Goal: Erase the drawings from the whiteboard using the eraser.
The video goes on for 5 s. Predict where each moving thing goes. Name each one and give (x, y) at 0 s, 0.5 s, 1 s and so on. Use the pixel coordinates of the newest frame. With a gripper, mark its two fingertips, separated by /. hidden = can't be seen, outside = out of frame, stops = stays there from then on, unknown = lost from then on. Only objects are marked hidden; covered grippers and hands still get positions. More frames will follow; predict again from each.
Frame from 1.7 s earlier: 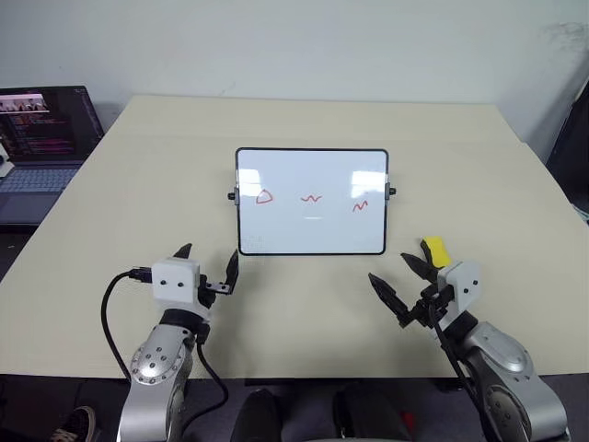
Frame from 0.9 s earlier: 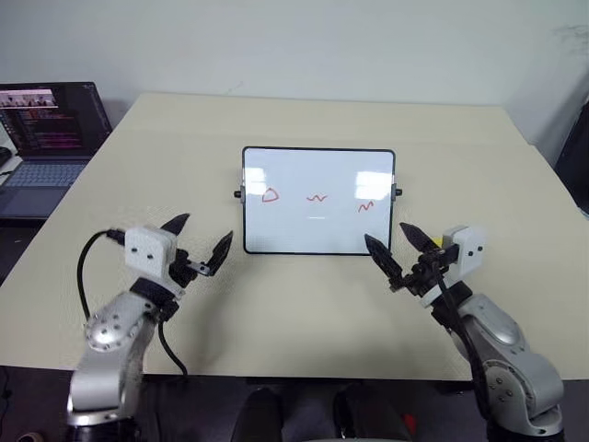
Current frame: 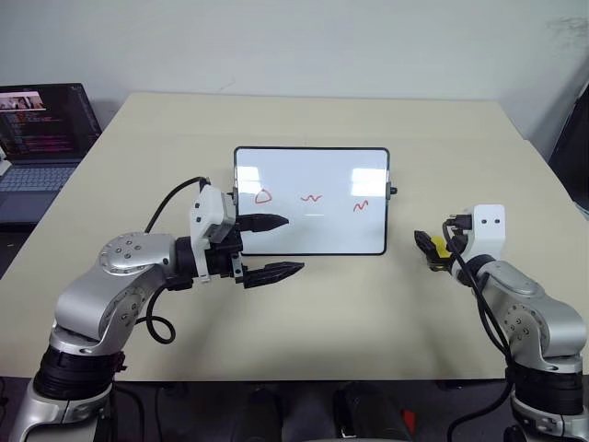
yellow and black eraser: (435, 252) (437, 252) (438, 251) (442, 250) (408, 243) (326, 215) (282, 195) (281, 201) hidden hidden hidden
left gripper: (289, 221)/(305, 264) (289, 221)/(305, 265) (289, 221)/(305, 265) (278, 228)/(297, 268) (244, 239)/(271, 269) (214, 239)/(247, 263) (213, 235)/(247, 260) (223, 233)/(255, 259) stops
right gripper: (414, 231)/(459, 223) (419, 236)/(457, 229) (423, 241)/(454, 234) (428, 242)/(449, 237) (392, 239)/(412, 229) (310, 217)/(327, 202) (270, 199)/(284, 184) (272, 205)/(280, 189) (262, 200)/(269, 184) (252, 206)/(257, 190) (256, 198)/(262, 182)

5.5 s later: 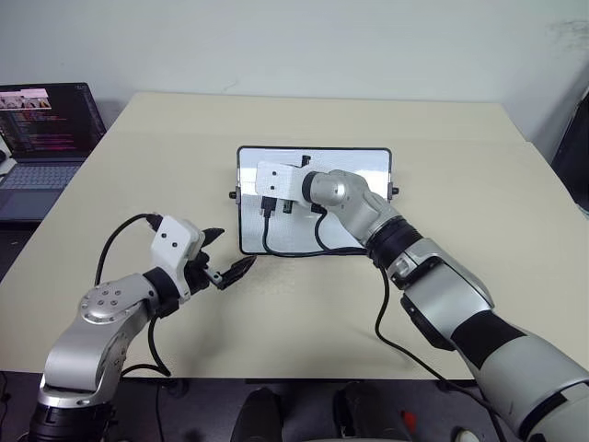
yellow and black eraser: hidden hidden hidden hidden (343, 210) (352, 246) (343, 227) (333, 208) (323, 203) (313, 211) (315, 195)
left gripper: (225, 230)/(257, 256) (225, 221)/(257, 247) (228, 215)/(260, 242) (234, 213)/(265, 239) (244, 204)/(274, 231) (256, 197)/(283, 226) (255, 199)/(282, 228) (254, 201)/(282, 230) (253, 203)/(281, 231) (253, 205)/(281, 233) (252, 208)/(280, 235)
right gripper: (261, 184)/(268, 168) (266, 206)/(270, 189) (269, 206)/(274, 190) (284, 202)/(294, 185) (322, 211)/(341, 194) (333, 244)/(352, 229) (327, 227)/(344, 212) (321, 209)/(335, 194) (313, 207)/(325, 191) (302, 217)/(313, 201) (304, 200)/(315, 184)

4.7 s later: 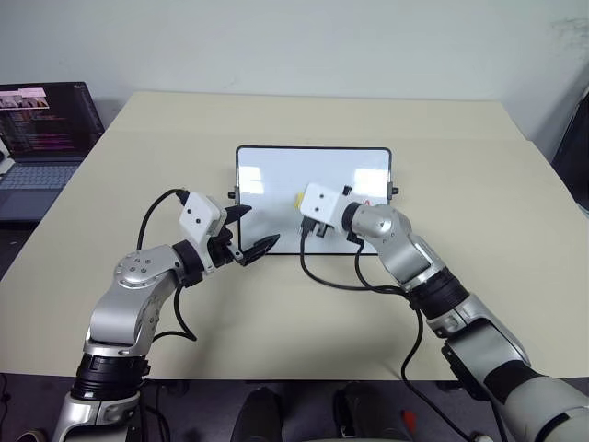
yellow and black eraser: (310, 203) (318, 190) (317, 195) (321, 215) (340, 226) (358, 238) (373, 203) (370, 216) (368, 210) (361, 222) (355, 230)
left gripper: (252, 207)/(280, 235) (252, 208)/(280, 236) (254, 206)/(282, 235) (255, 207)/(283, 235) (267, 204)/(293, 234) (280, 201)/(303, 232) (285, 205)/(308, 238) (285, 209)/(308, 242) stops
right gripper: (299, 208)/(310, 192) (306, 194)/(318, 179) (306, 200)/(317, 184) (311, 220)/(320, 203) (327, 231)/(341, 214) (344, 241)/(361, 225) (361, 203)/(379, 191) (358, 217)/(373, 205) (357, 213)/(371, 199) (350, 227)/(363, 211) (344, 236)/(356, 219)

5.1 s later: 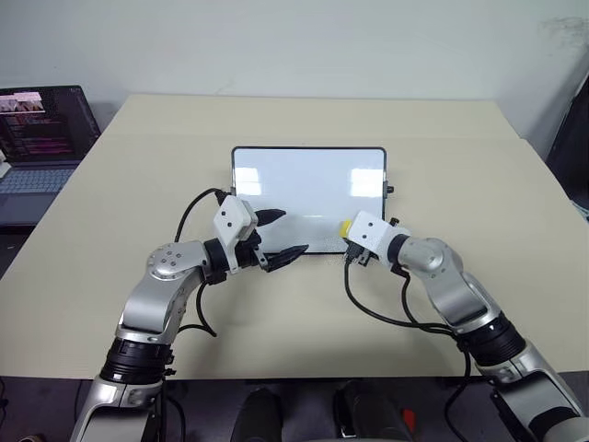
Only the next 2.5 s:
yellow and black eraser: (354, 232) (368, 203) (387, 220) (435, 241) (454, 242) (453, 241)
left gripper: (286, 213)/(309, 245) (286, 214)/(308, 247) (307, 215)/(326, 252) (354, 225)/(365, 271) (374, 231)/(382, 280) (363, 229)/(374, 277)
right gripper: (343, 238)/(354, 221) (357, 208)/(371, 192) (375, 221)/(391, 208) (422, 241)/(441, 229) (439, 233)/(464, 228) (432, 224)/(475, 221)

